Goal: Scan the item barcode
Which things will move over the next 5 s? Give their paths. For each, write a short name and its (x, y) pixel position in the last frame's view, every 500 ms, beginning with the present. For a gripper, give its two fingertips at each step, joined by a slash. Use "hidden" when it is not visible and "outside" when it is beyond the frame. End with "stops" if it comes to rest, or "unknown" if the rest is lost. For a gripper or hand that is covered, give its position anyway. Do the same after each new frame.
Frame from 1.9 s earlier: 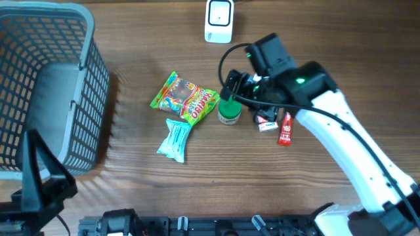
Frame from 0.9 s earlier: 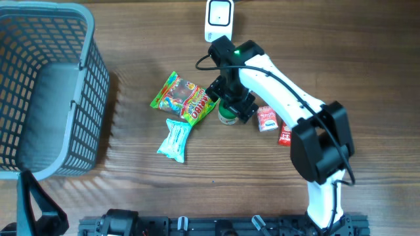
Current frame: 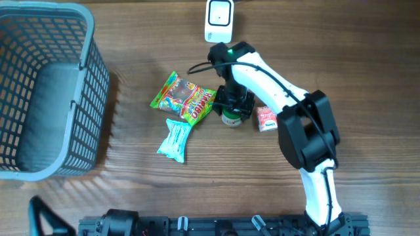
small jar with green lid: (231, 114) (244, 98) hidden hidden hidden hidden hidden (413, 92) hidden (412, 102) (412, 102)
robot's left gripper: outside/(30, 195) outside/(40, 186) (70, 139)/(118, 134) (80, 138)/(125, 135) (97, 133)/(136, 132) (108, 133)/(145, 135) (114, 135)/(150, 139) stops
robot's right gripper: (223, 115)/(243, 120) (236, 106)/(261, 110) (233, 46)/(257, 48) (212, 20)/(233, 17) (218, 16)/(237, 14) (228, 24)/(247, 20) (358, 46)/(378, 57) (409, 89)/(419, 110) (404, 51)/(418, 83) (273, 85)/(290, 111) (262, 106)/(275, 131)

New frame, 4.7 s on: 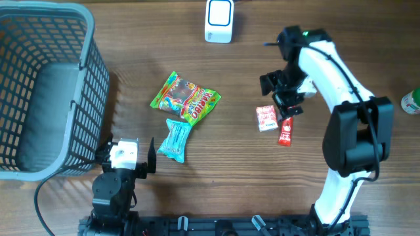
small red and white packet: (266, 118) (269, 118) (270, 114) (261, 89) (246, 57) (216, 2) (220, 9) hidden (398, 81) stops
red Nescafe stick sachet: (287, 122) (287, 122) (288, 122) (289, 122) (289, 122) (289, 122) hidden (289, 122) (289, 122) (289, 122) (274, 115)
robot's right gripper: (265, 97)/(279, 122) (264, 107)/(276, 130) (278, 111)/(288, 122) (247, 111)/(261, 121) (241, 56)/(253, 63) outside (217, 1)/(231, 2) (294, 8)/(310, 7) (383, 61)/(415, 72) (294, 55)/(319, 59) (280, 102)/(301, 105)

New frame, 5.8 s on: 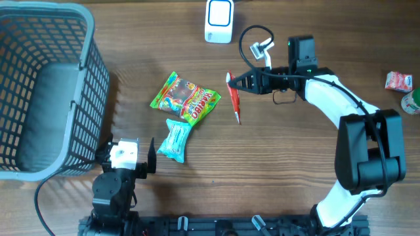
red Nescafe stick sachet: (234, 98) (186, 100) (192, 118) (192, 119) (198, 106) (223, 51) (220, 14) (244, 22) (340, 69) (378, 88) (378, 87)
robot's right gripper: (230, 84)/(230, 84) (181, 95)/(181, 94) (182, 101)/(182, 101) (183, 101)/(183, 101) (191, 92)/(191, 92) (224, 43)/(224, 43) outside (245, 1)/(245, 1) (378, 58)/(379, 58) (332, 43)/(359, 59) (180, 94)/(202, 75)

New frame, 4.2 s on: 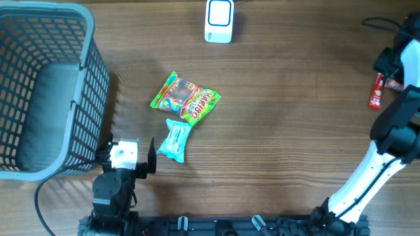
green Haribo candy bag: (185, 99) (185, 99) (185, 99) (186, 97) (220, 97) (241, 87) (251, 97) (253, 100) (222, 98) (180, 73) (182, 78)
robot's right gripper: (383, 69)/(401, 78) (246, 49)/(276, 52) (169, 109)/(187, 88) (179, 102)/(196, 84) (209, 96)/(210, 96) (232, 81)/(232, 82) (231, 87)/(262, 91) (244, 88)/(268, 99) (215, 105)/(216, 105) (179, 80)/(179, 80) (152, 78)/(152, 77)

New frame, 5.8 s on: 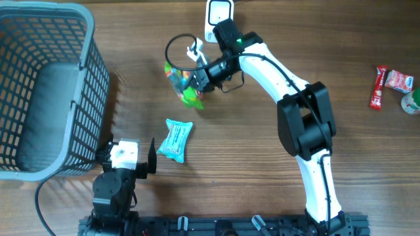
green Haribo candy bag: (184, 85) (197, 50) (212, 27) (237, 43) (326, 57) (371, 61) (367, 62) stops
light blue wipes packet: (175, 140) (175, 140) (175, 140) (175, 140) (175, 140) (175, 140) (175, 140) (178, 140) (185, 129) (192, 102) (199, 75)
robot's right gripper: (183, 93)/(184, 94) (201, 54)/(202, 54) (211, 26)/(212, 26) (210, 42)/(211, 43) (339, 60)/(340, 60) (356, 50)/(381, 67) (249, 49)/(279, 63) (156, 129)/(186, 132) (186, 140)/(194, 140) (206, 86)/(209, 90) (194, 68)/(197, 76)

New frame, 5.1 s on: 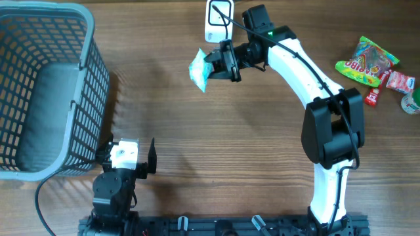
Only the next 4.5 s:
small jar with green lid: (412, 102) (412, 102) (412, 102) (412, 102) (412, 102) (412, 102) (412, 101) (412, 99) (412, 93) (413, 91)
small red and white packet: (400, 82) (400, 82) (400, 82) (400, 82) (400, 82) hidden (400, 82) (401, 81) (406, 76) (406, 75)
light blue wipes packet: (200, 69) (200, 74) (206, 64) (219, 14) (223, 13) (339, 38) hidden (414, 128) (413, 130) hidden
robot's right gripper: (194, 68)/(197, 77) (193, 66)/(196, 74) (208, 60)/(214, 61) outside (224, 14)/(230, 17) (380, 34)/(388, 40) outside (416, 130)/(418, 137) outside (367, 88)/(389, 120)

